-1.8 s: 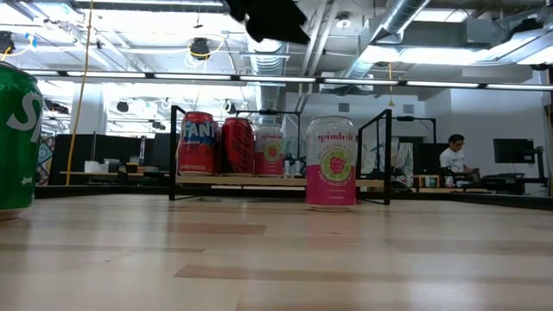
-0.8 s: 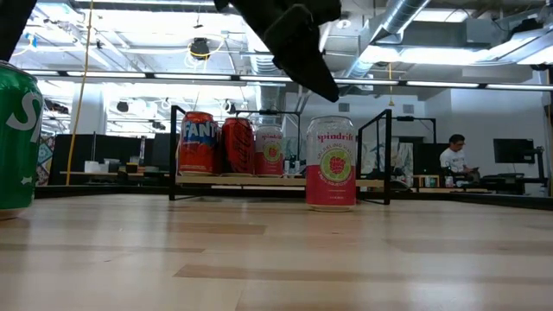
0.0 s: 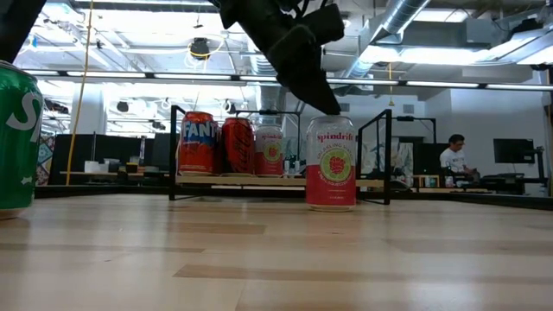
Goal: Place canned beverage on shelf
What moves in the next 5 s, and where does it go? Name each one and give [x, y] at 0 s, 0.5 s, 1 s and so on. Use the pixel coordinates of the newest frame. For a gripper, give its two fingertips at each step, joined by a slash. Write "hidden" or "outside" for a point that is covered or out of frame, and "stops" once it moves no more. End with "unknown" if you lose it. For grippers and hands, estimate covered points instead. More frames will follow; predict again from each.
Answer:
pink raspberry Spindrift can: [331, 163] [327, 163] [310, 147] [293, 131] [276, 115] [274, 135] [272, 143] [272, 143] [270, 144] stops
robot's left gripper: [339, 118]/[339, 114] [336, 144]/[336, 142] [320, 129]/[314, 124] [286, 97]/[275, 94] [287, 98]/[279, 97] [283, 113]/[275, 114] [280, 127]/[273, 128] [279, 125]/[272, 125] [277, 127]/[271, 128] stops

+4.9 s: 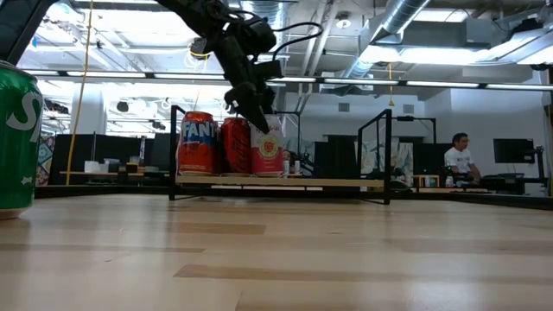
robot's left gripper: [276, 128]/[269, 131] [276, 128]/[270, 130] [275, 128]/[270, 130] [278, 126]/[271, 130] [283, 122]/[276, 129] [298, 76]/[294, 76] [294, 33]/outside outside outside outside outside

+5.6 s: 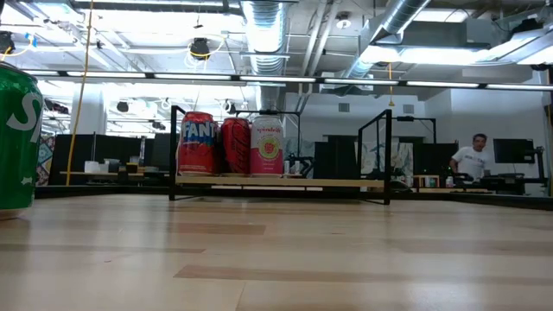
peach grapefruit Spindrift can: hidden [457, 140] [381, 148] [322, 154] [309, 156] [296, 157] [290, 157] stops
robot's left gripper: outside outside outside outside outside outside outside [241, 45]/[203, 13] [272, 44]/[269, 21] [293, 21]/[260, 5] [316, 73]/[266, 69]
robot's right gripper: outside outside/[507, 114] [411, 119]/[374, 123] [324, 135]/[294, 133] [322, 138]/[281, 129] [311, 77]/[275, 72] outside outside outside outside outside

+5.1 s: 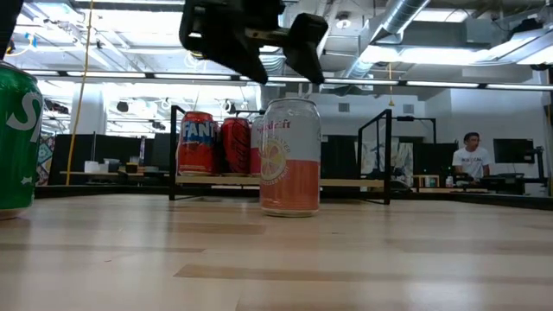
peach grapefruit Spindrift can: [290, 157] [291, 157] [293, 157] [288, 137] [284, 99] [277, 100] [269, 112] [262, 124] [263, 130] [264, 135] [265, 137]
robot's left gripper: [319, 81]/[269, 80] [324, 121]/[274, 125] [314, 135]/[270, 138] [302, 123]/[283, 116] [288, 77]/[283, 69] [269, 98]/[265, 95] [264, 107]/[262, 108] [264, 107]/[262, 108] [265, 109]/[264, 110] [262, 119]/[262, 121] [266, 116]/[266, 118]

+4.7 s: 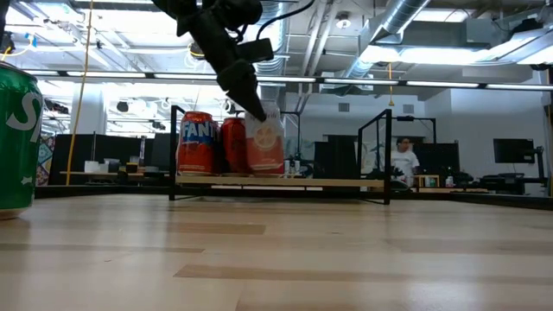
robot's left gripper: [265, 117]/[265, 119] [265, 117]/[265, 118] [266, 119]/[267, 121] [266, 131]/[266, 134] [267, 129]/[266, 133] [263, 128]/[260, 134] [263, 117]/[262, 122] [257, 115]/[256, 122] [252, 64]/[250, 53] outside outside
robot's right gripper: outside outside outside outside outside outside outside outside outside outside [266, 99]/[267, 98]

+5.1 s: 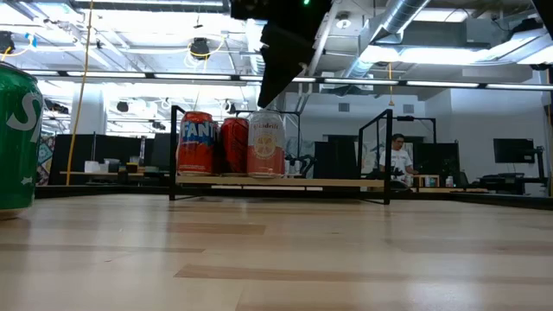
robot's left gripper: outside outside outside outside outside outside outside outside [46, 37]/outside [51, 76]/outside [40, 119]/outside
robot's right gripper: [261, 103]/[261, 103] [261, 118]/[261, 118] [266, 122]/[266, 122] [269, 124]/[269, 124] [279, 127]/[279, 127] [306, 14]/[306, 14] outside outside outside stops

